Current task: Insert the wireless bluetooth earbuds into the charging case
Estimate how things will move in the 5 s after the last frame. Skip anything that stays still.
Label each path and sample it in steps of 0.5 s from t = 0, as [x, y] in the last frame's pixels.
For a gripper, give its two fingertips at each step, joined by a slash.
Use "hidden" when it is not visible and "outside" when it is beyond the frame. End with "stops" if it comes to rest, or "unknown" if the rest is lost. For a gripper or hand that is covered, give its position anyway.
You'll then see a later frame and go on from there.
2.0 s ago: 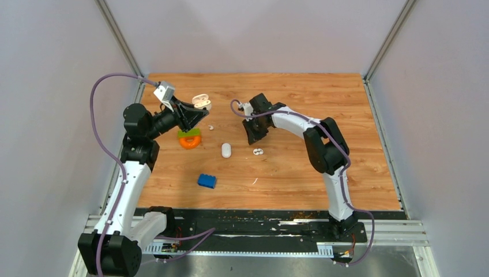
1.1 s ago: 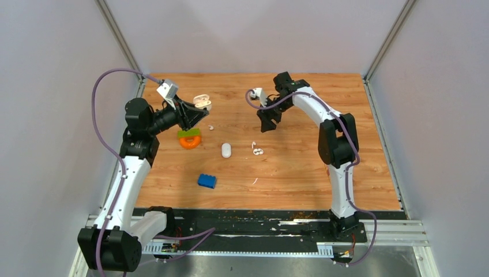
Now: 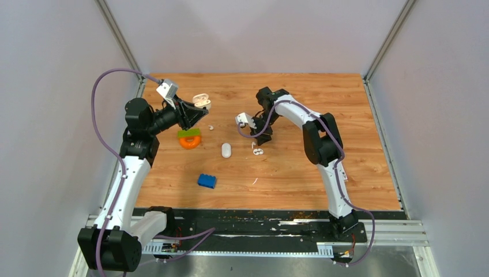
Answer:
robot's right gripper: [259, 145]/[256, 138] [256, 147]/[253, 140] [255, 146]/[253, 141] [254, 147]/[252, 142] [254, 147]/[253, 144] [253, 129]/[252, 128] [251, 135]/[251, 131] [248, 141]/[252, 133] [254, 146]/[260, 140] [254, 146]/[259, 142] [257, 147]/[260, 144]

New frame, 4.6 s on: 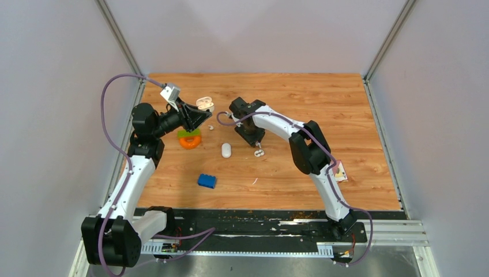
open white charging case: [205, 104] [205, 104] [206, 104] [209, 104] [220, 102] [233, 111] [236, 118] stops
first white earbud: [258, 145] [259, 146] [258, 148] [255, 147] [249, 128] [238, 120] [233, 120] [231, 116] stops
robot's left gripper: [208, 111]/[211, 113] [208, 110]/[211, 113] [208, 110]/[211, 113] [210, 109]/[213, 111] [220, 104]/[221, 107] [236, 118]/[236, 122] [240, 124]/[240, 130] stops
robot's right gripper: [255, 146]/[259, 142] [257, 147]/[260, 144] [257, 147]/[259, 145] [250, 149]/[252, 147] [249, 125]/[249, 121] [238, 123]/[237, 117] [233, 123]/[231, 117] [229, 119]/[228, 113] stops

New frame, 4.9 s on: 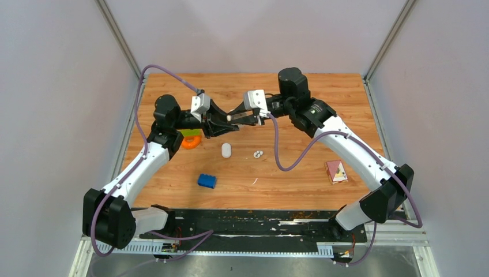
open white charging case: [238, 119] [238, 119] [238, 118] [237, 118] [237, 115] [237, 112] [235, 113] [234, 113] [234, 113] [225, 109] [213, 103]
first white earbud: [229, 118] [230, 118] [231, 119] [231, 119] [231, 117] [231, 115] [230, 116] [230, 116] [231, 117] [221, 113] [209, 107]
robot's left gripper: [240, 123]/[240, 128] [239, 122]/[239, 127] [239, 122]/[239, 128] [239, 122]/[239, 127] [239, 118]/[240, 123] [239, 117]/[240, 122] [239, 117]/[240, 122] [239, 118]/[240, 123] [239, 118]/[240, 123] [235, 117]/[236, 122] [212, 106]/[215, 110]
robot's right gripper: [228, 121]/[227, 116] [229, 120]/[228, 115] [231, 123]/[229, 114] [231, 126]/[228, 111] [231, 123]/[229, 104] [233, 122]/[232, 99] [229, 120]/[231, 97] [232, 117]/[235, 95] [235, 119]/[238, 98] [255, 89]/[263, 75] [240, 104]/[245, 99]

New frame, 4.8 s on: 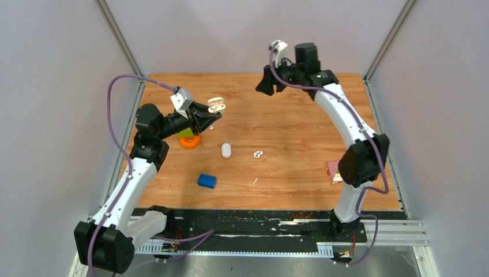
open white charging case: [216, 105] [206, 99] [206, 99] [206, 100] [207, 99] [207, 97] [208, 96] stops
first white earbud: [212, 109] [202, 103] [202, 103] [202, 106] [203, 104] [203, 102] [204, 101] stops
second white earbud: [211, 128] [211, 128] hidden hidden [217, 130] [242, 136] [267, 142] [274, 147] stops
robot's left gripper: [218, 110]/[221, 114] [208, 103]/[211, 108] [207, 103]/[210, 108] [208, 105]/[211, 109] [208, 104]/[212, 108] [209, 102]/[212, 106] stops
robot's right gripper: [256, 89]/[263, 83] [222, 126]/[224, 120] [212, 129]/[215, 124] [208, 127]/[210, 125] [214, 126]/[215, 125] [240, 131]/[242, 130] [266, 141]/[267, 141] [274, 146]/[276, 145] [282, 145]/[285, 140] [282, 151]/[282, 143] [277, 149]/[277, 141]

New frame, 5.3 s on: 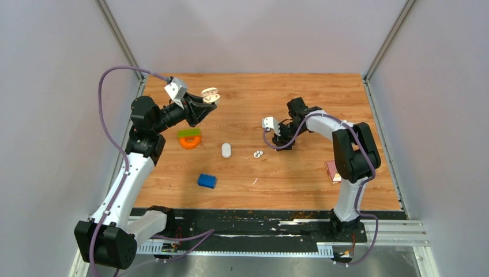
open white charging case: [211, 95] [211, 95] [211, 96] [215, 107] [235, 130] [234, 131] [222, 120] [208, 111] stops
first white earbud: [207, 99] [207, 99] [208, 100] [212, 111] [231, 133] [231, 134] [219, 124] [206, 116] stops
second white earbud: [274, 148] hidden hidden [273, 145] [265, 150] [244, 184] [235, 200] stops
robot's left gripper: [212, 101]/[215, 104] [212, 101]/[215, 104] [212, 101]/[215, 104] [217, 113]/[220, 117] [238, 139]/[239, 144] [243, 145]/[244, 150] [222, 124]/[226, 128] [208, 115]/[212, 118] stops
robot's right gripper: [277, 150]/[276, 142] [276, 153]/[275, 146] [275, 152]/[275, 148] [275, 148]/[275, 145] [271, 146]/[272, 145] [271, 149]/[272, 148] [259, 154]/[259, 152] [242, 188]/[238, 180] [240, 200]/[234, 192] [237, 202]/[231, 194] [235, 201]/[232, 196]

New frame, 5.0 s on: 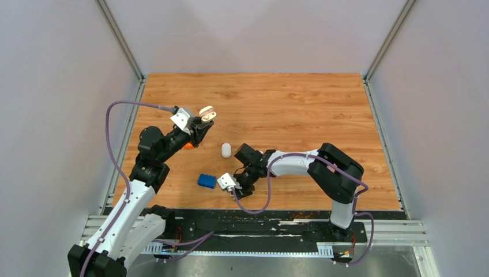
open white charging case: [208, 114] [209, 114] [211, 114] [212, 114] [212, 114] [213, 115] [213, 115] [214, 115] [227, 124] [239, 144] [245, 147]
first white earbud: [206, 119] [207, 119] [209, 119] [209, 119] [210, 119] [210, 119] [210, 119] [212, 119] [225, 127] hidden [242, 148]
second white earbud: [235, 198] [237, 192] [243, 188] [242, 188] hidden hidden hidden hidden hidden hidden hidden
robot's left gripper: [208, 117]/[212, 121] [209, 118]/[213, 121] [211, 117]/[215, 121] [212, 118]/[216, 121] [213, 118]/[217, 121] [213, 118]/[217, 122] [213, 118]/[217, 122] [214, 119]/[218, 122] [228, 128]/[230, 132] [242, 145]/[243, 150] [246, 148]/[247, 153]
robot's right gripper: [235, 201]/[232, 196] [239, 195]/[237, 191] [247, 192]/[245, 184] [246, 192]/[244, 184] [242, 192]/[241, 184] [244, 190]/[243, 182] [246, 188]/[245, 183] [252, 184]/[252, 180] [263, 158]/[262, 154] [266, 153]/[265, 149] [264, 150]/[263, 146]

